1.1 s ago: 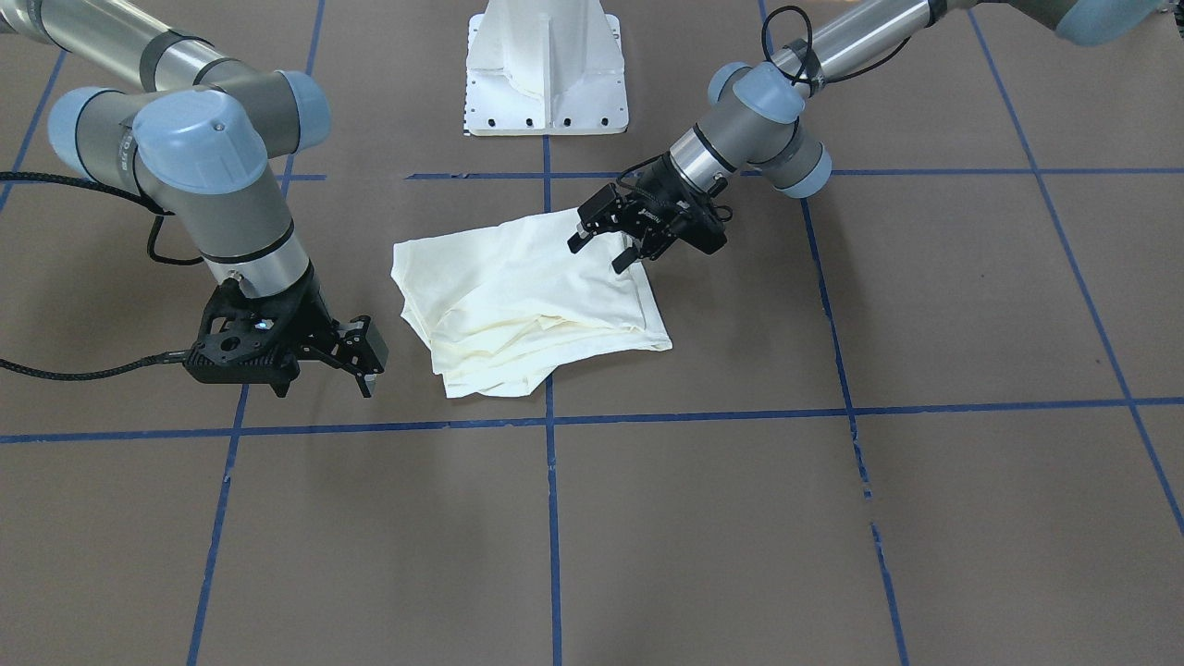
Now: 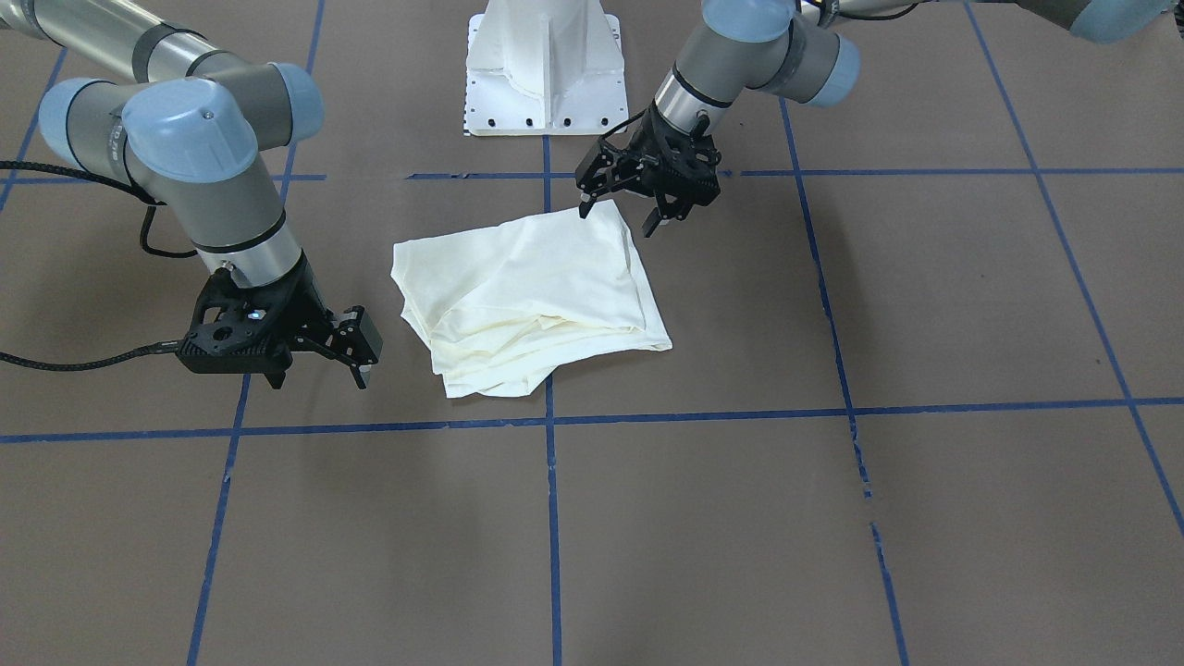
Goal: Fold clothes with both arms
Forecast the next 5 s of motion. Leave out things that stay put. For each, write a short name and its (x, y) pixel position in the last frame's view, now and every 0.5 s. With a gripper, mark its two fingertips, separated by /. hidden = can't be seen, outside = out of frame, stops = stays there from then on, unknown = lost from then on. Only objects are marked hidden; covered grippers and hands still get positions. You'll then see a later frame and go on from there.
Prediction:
robot's left gripper: (643, 235)/(585, 216) (698, 249)/(634, 228) (791, 268)/(723, 241) (1032, 274)/(951, 241) outside/(1129, 225) outside/(1173, 210) outside outside stops
robot's right gripper: (363, 382)/(285, 383) (325, 361)/(247, 367) (132, 329)/(45, 344) outside outside outside outside stops

